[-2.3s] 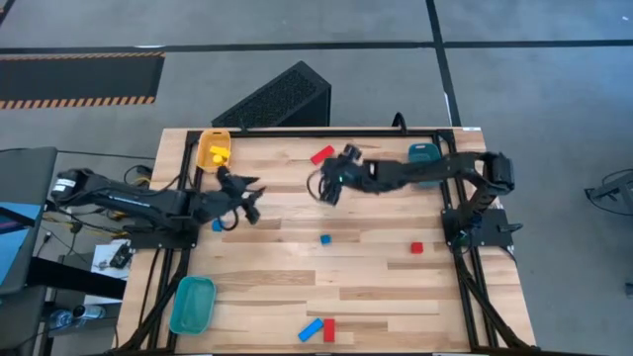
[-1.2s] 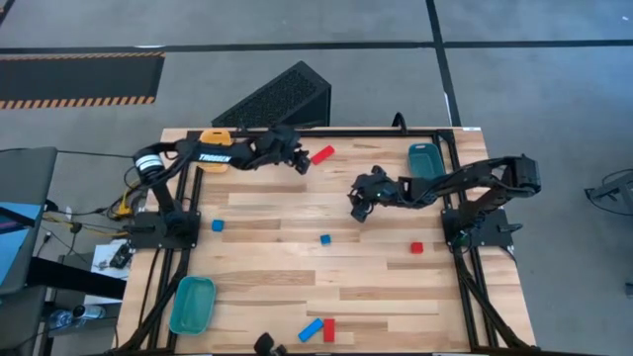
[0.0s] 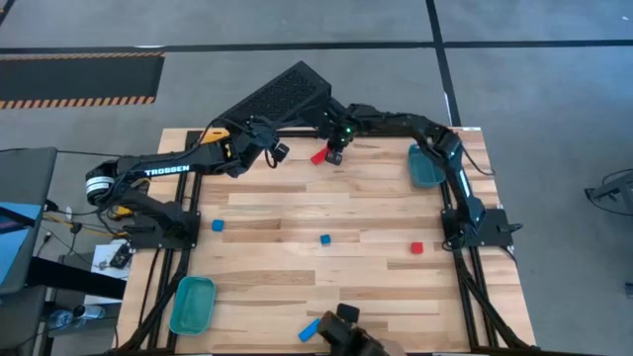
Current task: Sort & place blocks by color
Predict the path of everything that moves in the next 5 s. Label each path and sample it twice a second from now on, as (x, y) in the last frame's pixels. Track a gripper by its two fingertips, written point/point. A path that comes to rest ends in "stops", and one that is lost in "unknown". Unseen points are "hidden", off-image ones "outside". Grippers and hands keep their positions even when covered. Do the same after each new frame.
robot's right gripper: (328, 151)/(328, 150) (335, 164)/(335, 164) (325, 159)/(325, 159) (317, 159)/(317, 159) (317, 172)/(317, 172) (317, 147)/(317, 147) (313, 150)/(313, 150) (318, 156)/(318, 156) (333, 162)/(333, 162) (319, 155)/(319, 155) (317, 162)/(317, 162)

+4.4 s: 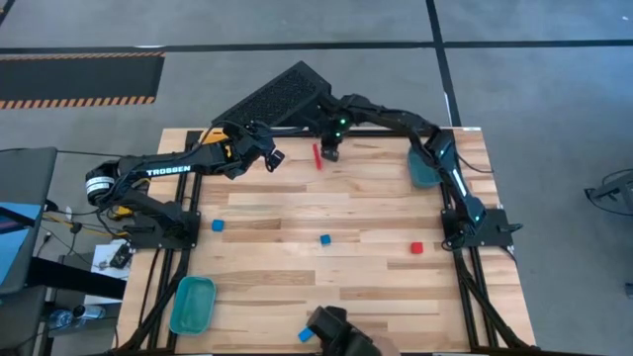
long red block: (316, 156) (316, 156) (316, 156) (316, 156) (316, 156) (318, 156) (331, 155) (354, 154) stops
robot's left gripper: (259, 128)/(269, 135) (260, 128)/(269, 135) (260, 127)/(269, 134) (260, 127)/(269, 134) (260, 131)/(269, 138) (260, 130)/(269, 137) (263, 134)/(272, 141) (262, 135)/(271, 142) (248, 135)/(257, 142) (273, 139)/(280, 146) (277, 139)/(285, 145)
robot's right gripper: (322, 152)/(322, 152) (316, 162)/(316, 162) (316, 162)/(316, 162) (323, 161)/(323, 161) (313, 154)/(313, 154) (312, 156)/(312, 156) (320, 148)/(320, 148) (345, 171)/(345, 171) (352, 158)/(353, 155) (358, 163)/(365, 156) (358, 165)/(361, 161)

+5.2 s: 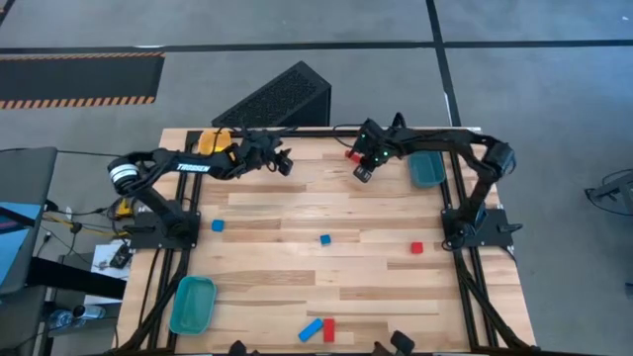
long red block: (356, 157) (404, 156) (420, 163) (418, 167) stops
robot's left gripper: (283, 143)/(290, 149) (286, 146)/(292, 153) (288, 144)/(295, 152) (270, 138)/(278, 146) (278, 154)/(283, 165) (292, 161)/(296, 173) (313, 165)/(316, 178) (316, 172)/(316, 186) (320, 170)/(321, 183) (348, 172)/(348, 183) (354, 159)/(355, 171)
robot's right gripper: (360, 166)/(361, 164) (414, 152)/(417, 150) (423, 169)/(427, 168) (417, 170)/(427, 166) (394, 197)/(402, 191) (412, 242)/(419, 236) (420, 258)/(425, 243) (420, 255)/(423, 238) (413, 252)/(414, 242) (386, 235)/(389, 228) (378, 207)/(382, 200)

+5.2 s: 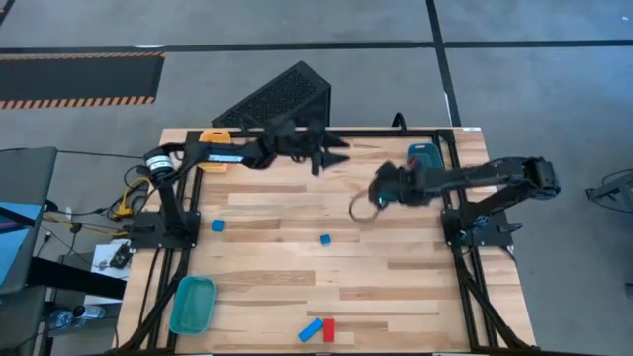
long red block: (328, 330) (328, 330) (328, 330) (328, 330) (328, 330) (330, 328) (339, 315) (349, 302) (354, 295) hidden (351, 283)
robot's left gripper: (349, 146)/(349, 157) (336, 129)/(337, 143) (333, 125)/(334, 138) (325, 110)/(327, 122) (329, 130)/(323, 144) (329, 161)/(322, 174) (295, 183)/(298, 201) (282, 191)/(288, 209) (270, 184)/(279, 201) (265, 180)/(275, 197) (265, 180)/(275, 196)
robot's right gripper: (387, 178)/(394, 172) (420, 156)/(428, 153) (422, 165)/(435, 162) (400, 167)/(414, 159) (343, 229)/(351, 216) (332, 292)/(331, 274) (329, 329)/(321, 313) (348, 312)/(342, 300) (355, 292)/(350, 282) (367, 294)/(358, 281) (353, 288)/(342, 277)

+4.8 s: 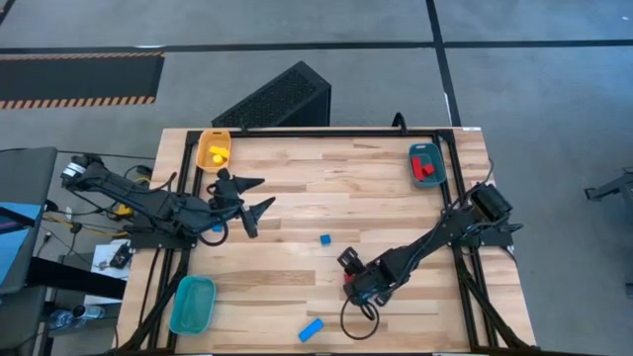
long red block: (351, 283) hidden hidden hidden hidden hidden hidden hidden (415, 159) stops
robot's left gripper: (265, 180)/(275, 197) (265, 180)/(275, 196) (266, 180)/(276, 197) (266, 180)/(276, 197) (266, 181)/(276, 198) (267, 181)/(276, 198) (266, 181)/(276, 198) (266, 181)/(276, 198) (266, 179)/(276, 196) (277, 183)/(285, 201) (292, 194)/(296, 213)
robot's right gripper: (358, 286)/(348, 274) (351, 284)/(338, 274) (350, 275)/(336, 272) (346, 275)/(333, 273) (341, 279)/(337, 274) (377, 220)/(376, 214) (421, 162)/(426, 160) (415, 168)/(427, 163) (388, 176)/(401, 167) (352, 221)/(361, 206) (326, 248)/(329, 231)

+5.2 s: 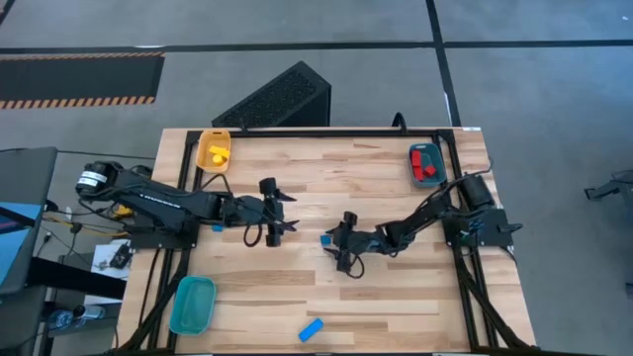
small blue cube: (325, 239) (323, 238) (324, 234) (327, 229) (325, 224) (322, 220) (322, 223) (323, 222) (315, 213) (275, 224) hidden
robot's left gripper: (297, 200)/(299, 219) (297, 201)/(300, 219) (308, 211)/(307, 230) (322, 213)/(321, 233) (323, 210)/(322, 231) (323, 213)/(322, 229) (323, 220)/(323, 224) (323, 220)/(323, 221) (319, 211)/(319, 213) (276, 211)/(277, 213) (228, 273)/(228, 273)
robot's right gripper: (323, 249)/(326, 232) (325, 242)/(325, 240) (323, 234)/(323, 234) (329, 235)/(329, 234) (327, 229)/(327, 229) (324, 222)/(324, 222) (323, 225)/(323, 224) (323, 225)/(324, 221) (331, 215)/(333, 212) (337, 215)/(338, 212) (340, 220)/(340, 217)

